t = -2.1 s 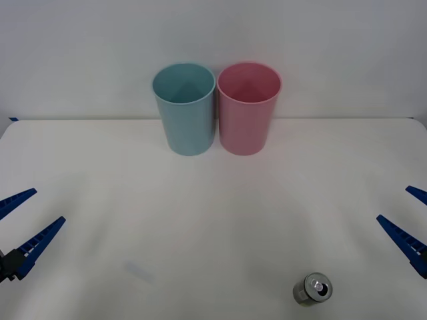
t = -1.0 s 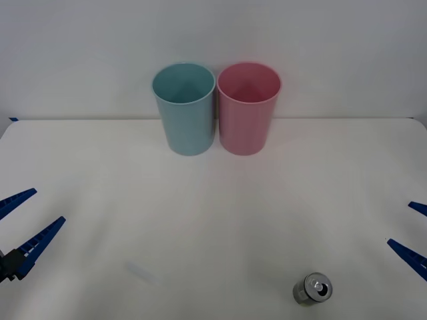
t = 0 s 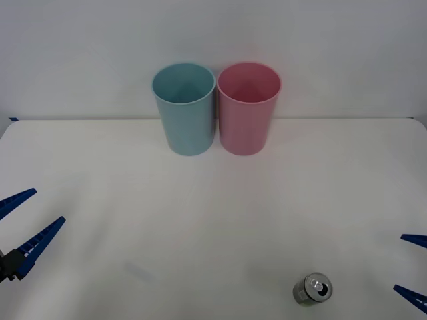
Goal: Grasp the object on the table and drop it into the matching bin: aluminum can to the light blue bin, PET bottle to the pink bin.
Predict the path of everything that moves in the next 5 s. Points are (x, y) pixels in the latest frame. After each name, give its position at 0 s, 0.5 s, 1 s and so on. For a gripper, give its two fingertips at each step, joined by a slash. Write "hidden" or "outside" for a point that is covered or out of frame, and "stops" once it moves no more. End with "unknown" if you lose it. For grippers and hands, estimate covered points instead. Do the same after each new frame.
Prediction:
robot's right gripper: (399, 286)/(405, 240) (391, 306)/(395, 257) (382, 319)/(390, 272) outside/(379, 288) outside/(360, 290) outside/(343, 283) (311, 316)/(329, 274) (296, 308)/(315, 267) (293, 307)/(312, 267) (301, 290)/(305, 281) (302, 285)/(304, 282)

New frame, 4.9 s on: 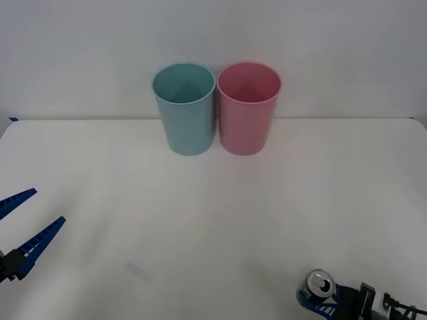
black aluminum soda can: (316, 289) (319, 281) (313, 251) (307, 219) (301, 188) (289, 148) (273, 104) (242, 66) (206, 44) (184, 41) (177, 41)
robot's right gripper: (302, 286)/(303, 283) (304, 278)/(305, 275) (303, 259)/(304, 257) (298, 223)/(299, 220) (285, 183)/(287, 180) (272, 144)/(274, 141) (255, 100)/(257, 97) (227, 63)/(229, 61) (192, 42)/(195, 40) (172, 38)/(174, 37) (168, 36)/(170, 35)

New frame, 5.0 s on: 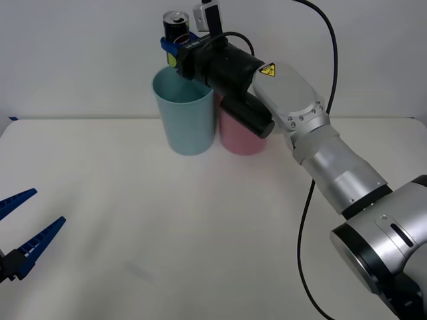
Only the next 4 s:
black aluminum soda can: (177, 41) (177, 44) (179, 99) hidden hidden hidden hidden hidden hidden
robot's right gripper: (168, 36)/(170, 35) (167, 36)/(171, 34) (151, 42)/(184, 30) (155, 41)/(191, 27) (189, 54)/(223, 35) (236, 85)/(265, 61) (295, 139)/(318, 105) (346, 184)/(368, 146) (386, 228)/(405, 188)

